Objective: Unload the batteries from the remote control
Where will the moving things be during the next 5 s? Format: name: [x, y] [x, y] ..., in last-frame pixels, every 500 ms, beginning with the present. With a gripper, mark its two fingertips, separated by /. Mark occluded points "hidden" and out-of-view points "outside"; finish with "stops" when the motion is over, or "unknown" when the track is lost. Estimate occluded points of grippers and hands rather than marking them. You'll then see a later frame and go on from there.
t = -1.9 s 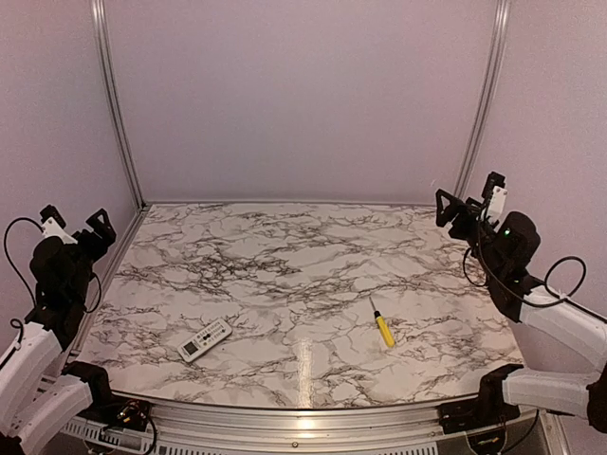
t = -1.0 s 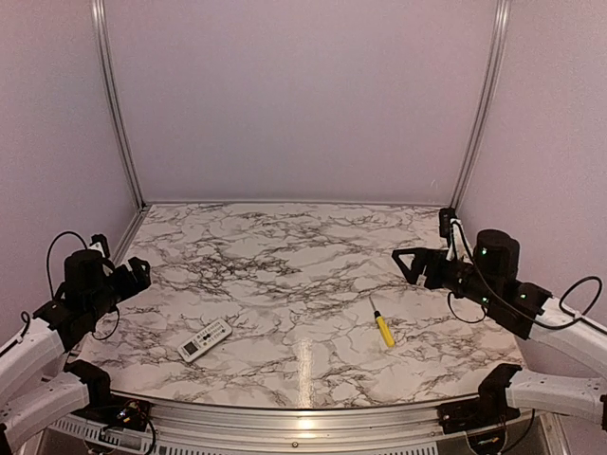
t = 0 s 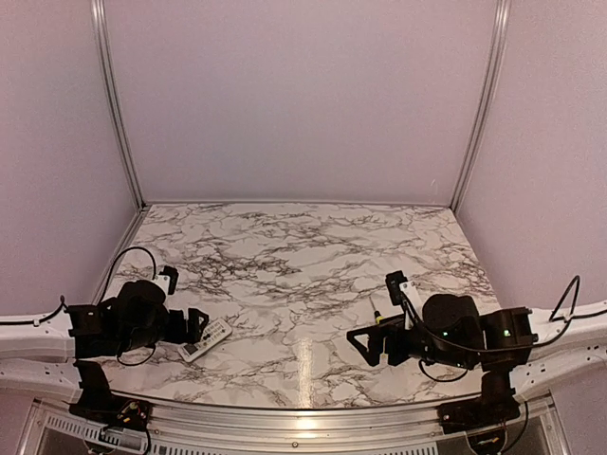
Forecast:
white and grey remote control: [205, 340] [205, 340] [206, 341] [210, 345] [219, 346] [239, 342] [269, 350] [277, 360] [281, 363] [281, 359] [285, 375]
robot's left gripper: [174, 315]/[207, 319] [186, 331]/[221, 339] [194, 337]/[221, 344] [203, 349]/[224, 357] [210, 350]/[229, 358] [228, 350]/[246, 359] [259, 352]/[274, 365] [268, 361]/[280, 376] [271, 364]/[282, 381] [272, 360]/[283, 378] [268, 350]/[286, 378]
robot's right gripper: [348, 335]/[380, 324] [337, 384]/[371, 363] [329, 408]/[365, 383] [328, 426]/[364, 398] [332, 415]/[367, 390] [333, 388]/[365, 367] [307, 353]/[336, 341] [281, 344]/[311, 339] [281, 348]/[306, 345] [283, 355]/[295, 354] [284, 349]/[292, 349]

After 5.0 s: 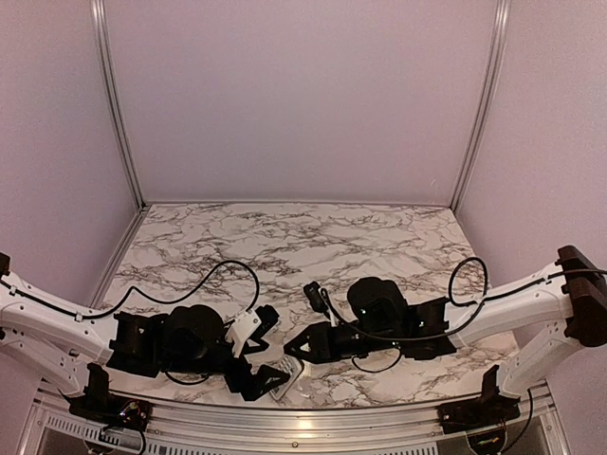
white and grey remote control: [285, 377] [267, 408] [265, 412] [265, 412] [265, 412] [265, 409] [269, 388] [279, 358] [283, 342] [280, 344] [280, 346]
grey battery cover: hidden [274, 410] [274, 410] [274, 410] [274, 410] [274, 410] hidden [294, 341] stops
robot's left gripper: [267, 347]/[288, 378] [260, 333]/[286, 365] [237, 333]/[266, 360] [217, 333]/[247, 358] [215, 335]/[244, 361] [215, 334]/[243, 360] [213, 331]/[241, 356] [223, 327]/[250, 349] [239, 328]/[255, 345] [254, 342]/[262, 355] [257, 342]/[262, 351]
robot's right gripper: [286, 348]/[293, 348] [308, 323]/[311, 324] [286, 399]/[309, 376] [286, 426]/[294, 389] [280, 426]/[279, 392] [276, 420]/[275, 400] [278, 412]/[278, 391] [294, 362]/[301, 340] [294, 360]/[302, 336] [289, 360]/[296, 336] [288, 363]/[295, 339]

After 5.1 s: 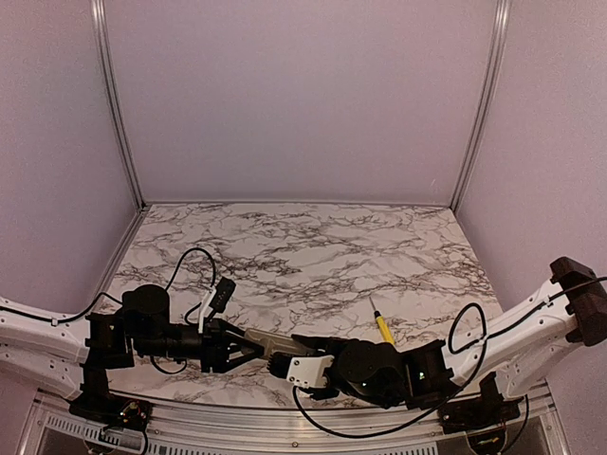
white and grey remote control: [280, 346] [280, 348] [278, 342] [278, 325] [288, 310] [286, 306] stops
grey battery cover: [291, 345] [291, 347] [290, 341] [288, 326] [297, 310] [296, 307] stops
robot's left gripper: [257, 342]/[263, 352] [264, 348]/[266, 352] [261, 342]/[264, 346] [261, 322]/[266, 326] [273, 310]/[279, 314] [271, 305]/[277, 309] stops
robot's right gripper: [287, 363]/[294, 339] [287, 365]/[293, 341] [278, 369]/[300, 323] [309, 328]/[345, 303] [324, 326]/[349, 311] [310, 326]/[335, 311] [294, 320]/[321, 307] [294, 311]/[321, 301] [291, 315]/[319, 305] [287, 313]/[314, 304] [285, 313]/[312, 304]

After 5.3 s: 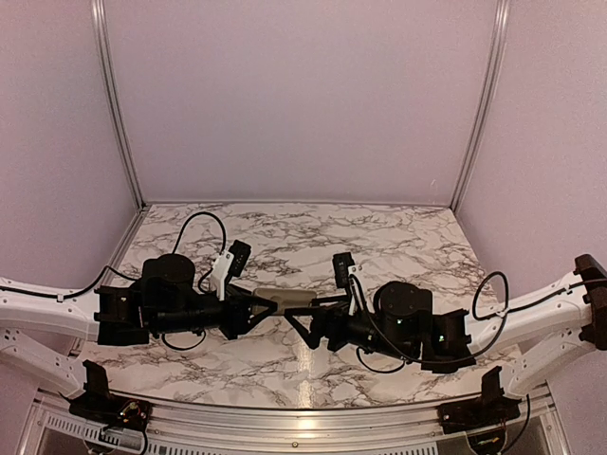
white and grey remote control: [285, 301] [285, 301] [279, 296] [276, 296] [276, 296] [276, 296] [273, 291] [268, 291] [261, 315] [269, 332] [287, 351]
grey battery cover: [295, 302] [295, 302] [294, 301] [292, 300] [292, 300] [304, 324] [322, 384] [335, 408] stops
robot's left gripper: [270, 303]/[276, 307] [269, 302]/[275, 306] [264, 298]/[271, 302] [262, 298]/[269, 301] [262, 297]/[269, 301] [262, 297]/[269, 301] [260, 294]/[266, 297] [253, 292]/[260, 295] [246, 316]/[252, 319] [253, 333]/[257, 335] [275, 352]/[280, 354]
robot's right gripper: [285, 313]/[311, 304] [285, 314]/[310, 304] [284, 315]/[308, 304] [284, 316]/[307, 305] [284, 316]/[307, 305] [285, 318]/[310, 307] [290, 315]/[316, 306] [299, 329]/[325, 314] [307, 341]/[336, 320] [322, 333]/[357, 317] [338, 335]/[374, 323]

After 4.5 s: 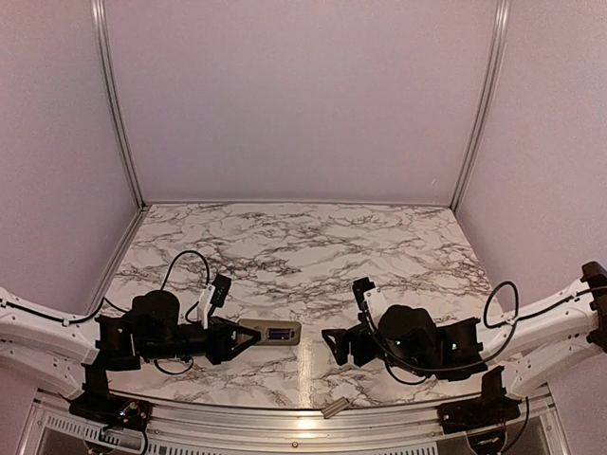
white and grey remote control: [269, 333] [288, 352] [293, 354] [286, 341] [282, 340] stops
yellow-handled screwdriver: hidden hidden [382, 324] [382, 324] hidden hidden [382, 324] [382, 324] [382, 324] [375, 326] [335, 334]
robot's left gripper: [255, 334]/[259, 336] [276, 353]/[281, 355] [280, 353]/[284, 354] [270, 343]/[276, 344] [256, 337]/[272, 341] [237, 329]/[265, 336] [226, 301]/[255, 307] [215, 290]/[242, 298] [213, 291]/[240, 299] [213, 291]/[241, 299] [226, 297]/[250, 307]
robot's right gripper: [323, 333]/[358, 317] [339, 336]/[375, 323] [344, 338]/[380, 327] [344, 341]/[380, 331] [346, 344]/[383, 333] [348, 345]/[386, 332] [373, 333]/[406, 326] [375, 341]/[399, 335] [379, 338]/[389, 335] [378, 338]/[383, 337] [345, 350]/[350, 347]

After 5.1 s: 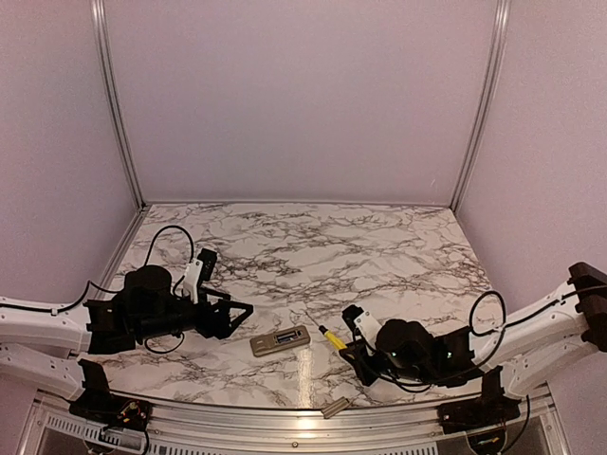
yellow-handled screwdriver: [329, 336] [299, 367] [303, 375] [303, 385] [300, 385] [297, 385] [296, 383] [298, 378] [293, 356] [289, 351] [286, 346]
robot's left gripper: [229, 298]/[251, 309] [250, 314]/[263, 330] [270, 347]/[273, 369] [279, 362]/[280, 382] [281, 367]/[281, 387] [283, 369]/[283, 386] [286, 377]/[286, 384] [286, 376]/[286, 380] [277, 352]/[278, 357] [264, 333]/[265, 338] [265, 337]/[265, 341]
robot's right gripper: [341, 352]/[345, 349] [321, 383]/[322, 377] [327, 392]/[327, 385] [325, 399]/[325, 393] [319, 398]/[319, 392] [318, 398]/[318, 392] [317, 396]/[317, 390] [315, 407]/[316, 372] [307, 397]/[314, 351] [308, 374]/[318, 333] [298, 383]/[303, 341]

